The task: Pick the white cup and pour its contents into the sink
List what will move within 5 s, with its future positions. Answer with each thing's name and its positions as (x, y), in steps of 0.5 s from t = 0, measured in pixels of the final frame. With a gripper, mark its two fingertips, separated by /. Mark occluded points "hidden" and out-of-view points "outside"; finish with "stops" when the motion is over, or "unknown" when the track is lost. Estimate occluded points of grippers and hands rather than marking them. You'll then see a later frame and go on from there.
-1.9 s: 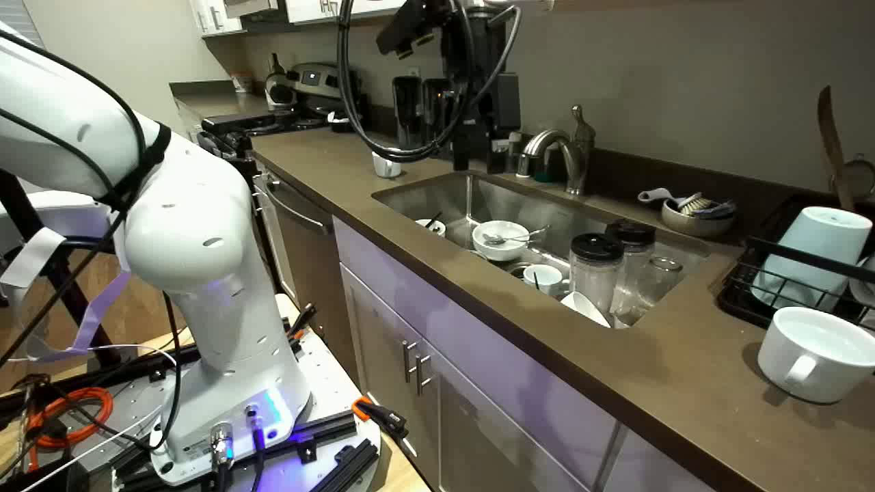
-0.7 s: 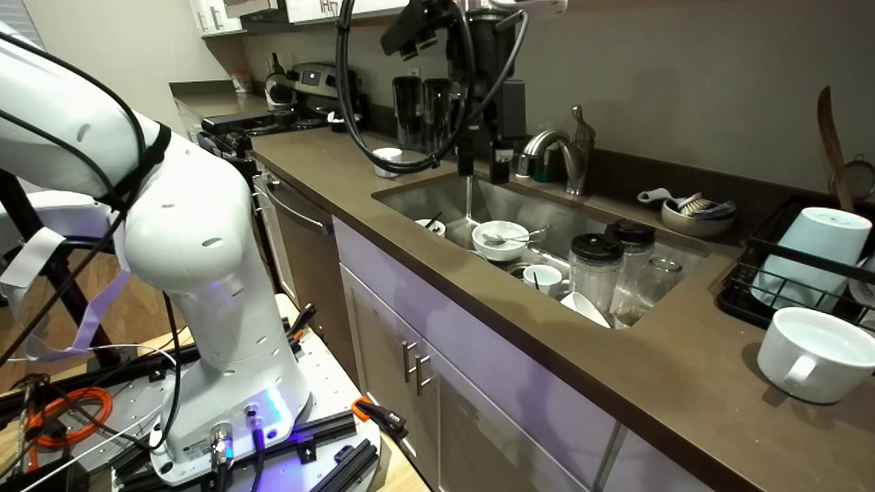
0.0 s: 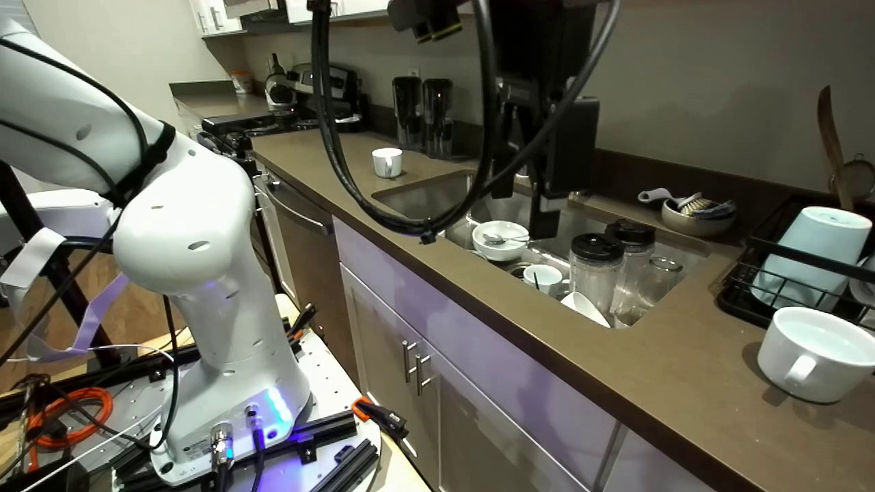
gripper: (540, 237)/(504, 200) (680, 261)/(588, 209) (770, 256)/(661, 204) (803, 310)/(698, 252) (842, 346)/(732, 283) (837, 346)/(730, 283) (824, 348)/(724, 291) (844, 389)/(737, 330) (845, 411)/(739, 353) (862, 414)/(754, 358) outside/(773, 360)

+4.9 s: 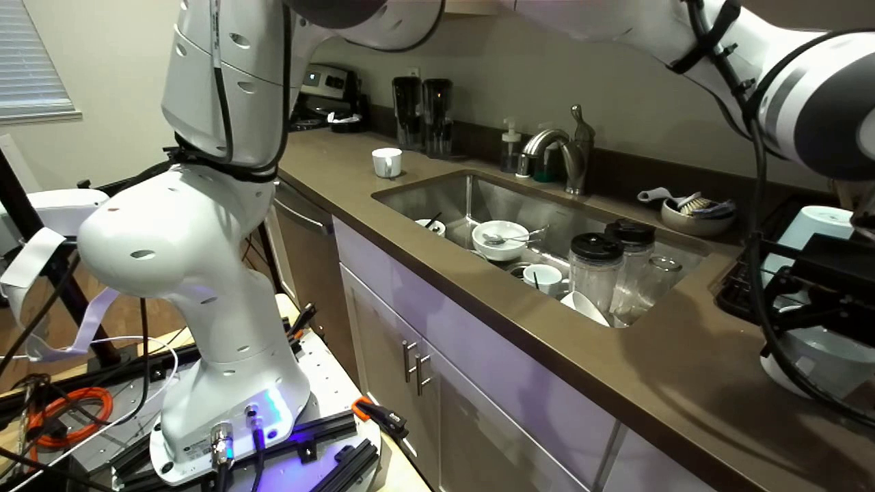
white cup: (820, 355) (826, 355) (832, 355) (838, 355) (841, 353) (845, 350) (842, 355) (830, 361) (813, 363) (802, 349) (763, 316)
gripper: outside/(772, 358) (873, 424)/(771, 371) (837, 421)/(786, 393) (829, 415)/(800, 399) (870, 420)/(796, 381) (840, 406)/(820, 396) (840, 408)/(821, 398) (830, 417)/(811, 407) (797, 410)/(779, 399) (786, 397)/(768, 387) (752, 372)/(735, 362)

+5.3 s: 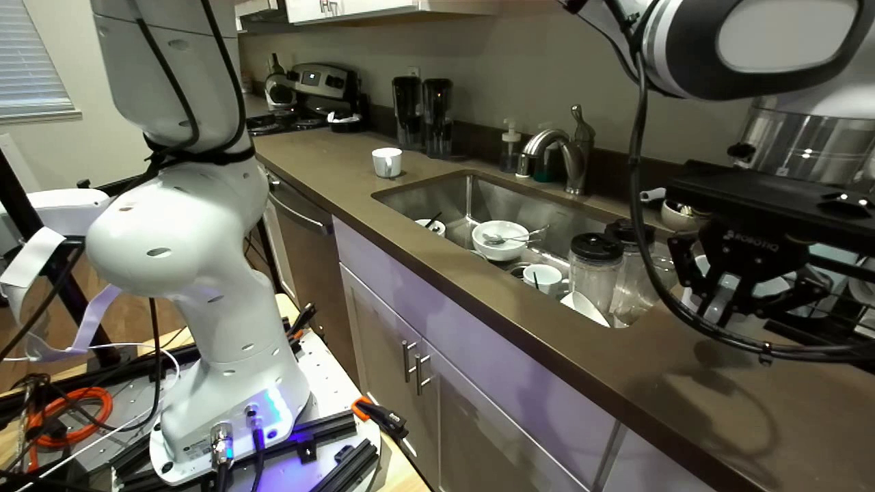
white cup: (736, 292) (683, 267) (650, 250) (619, 233) (592, 217) (584, 209) (565, 200) (555, 196) (550, 194) (539, 195) (527, 196)
gripper: (717, 335)/(702, 328) (672, 303)/(660, 297) (638, 281)/(627, 277) (603, 251)/(593, 248) (579, 232)/(571, 230) (576, 222)/(569, 223) (554, 208)/(547, 210) (543, 200)/(536, 203) (542, 197)/(536, 201) (525, 191)/(519, 195) (508, 193)/(502, 197)

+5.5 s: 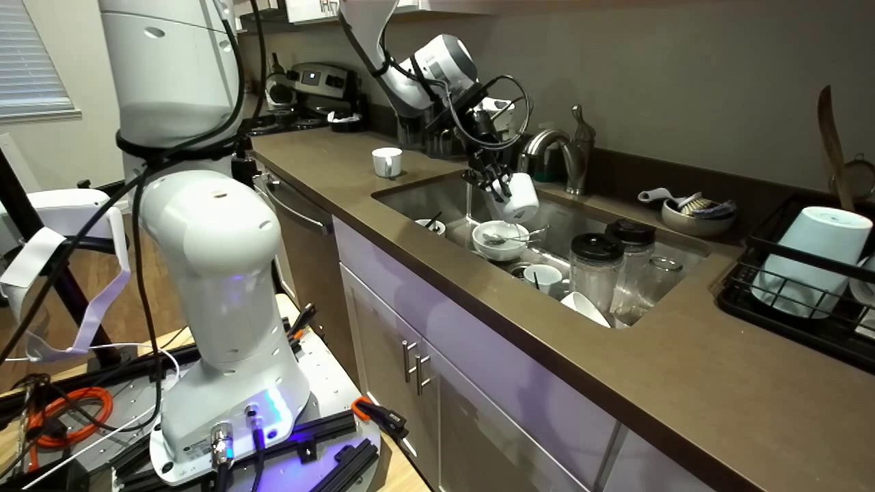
white cup: (515, 197) (509, 184) (511, 163) (518, 150) (521, 148) (520, 155) (505, 166) (487, 167) (469, 159) (453, 152) (439, 145)
gripper: (509, 195)/(503, 200) (505, 175)/(499, 181) (505, 147)/(500, 154) (507, 129)/(503, 136) (509, 124)/(505, 132) (510, 131)/(505, 138) (499, 155)/(494, 161) (485, 162)/(480, 167) (468, 159)/(463, 163) (454, 155)/(449, 158) (445, 152)/(440, 154)

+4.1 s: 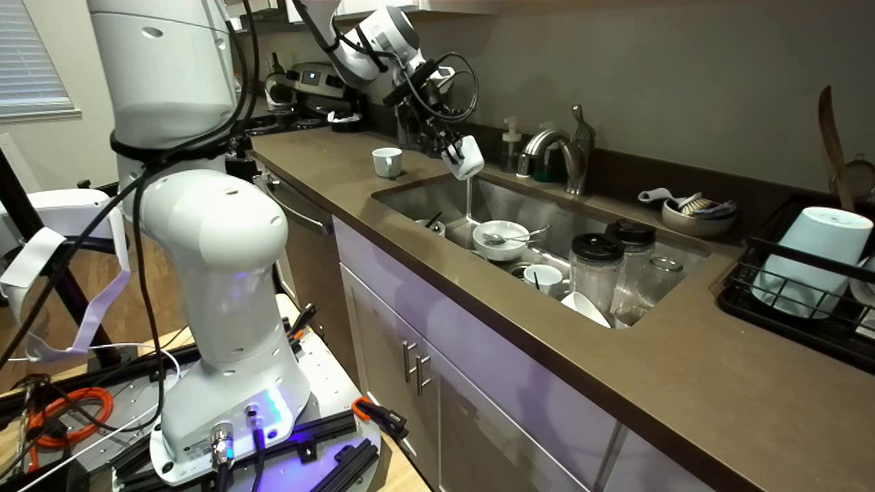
white cup: (463, 157) (449, 150) (438, 145) (436, 146) (436, 147) (435, 150) (435, 144) (428, 147) (421, 151) (416, 155) (413, 156)
gripper: (463, 158)/(458, 162) (451, 154)/(446, 157) (443, 152)/(438, 155) (442, 153)/(437, 156) (442, 153)/(437, 156) (442, 157)/(437, 159) (444, 151)/(439, 153) (440, 151)/(435, 153) (433, 162)/(428, 163) (428, 162)/(424, 163) (426, 166)/(421, 167)

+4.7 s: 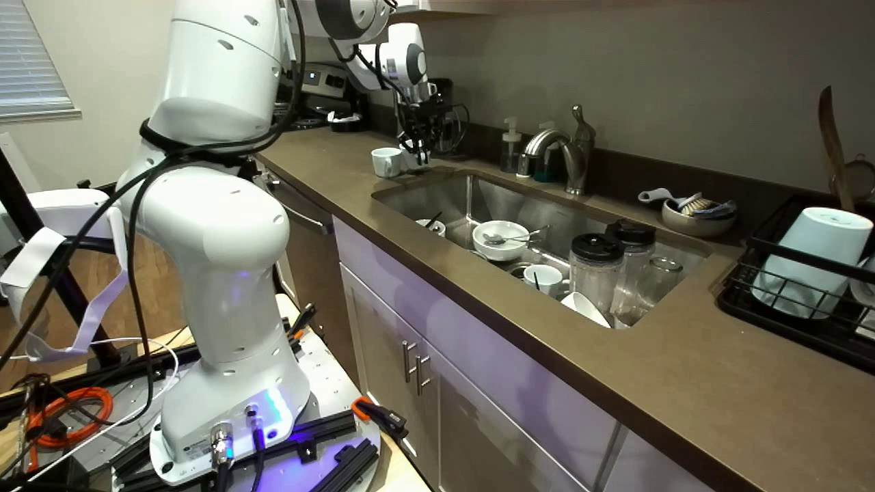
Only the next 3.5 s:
gripper: (426, 163)/(422, 164) (425, 167)/(420, 168) (423, 169)/(418, 169) (421, 169)/(416, 169) (423, 167)/(413, 168) (428, 163)/(406, 165) (426, 157)/(401, 159) (419, 155)/(394, 158)

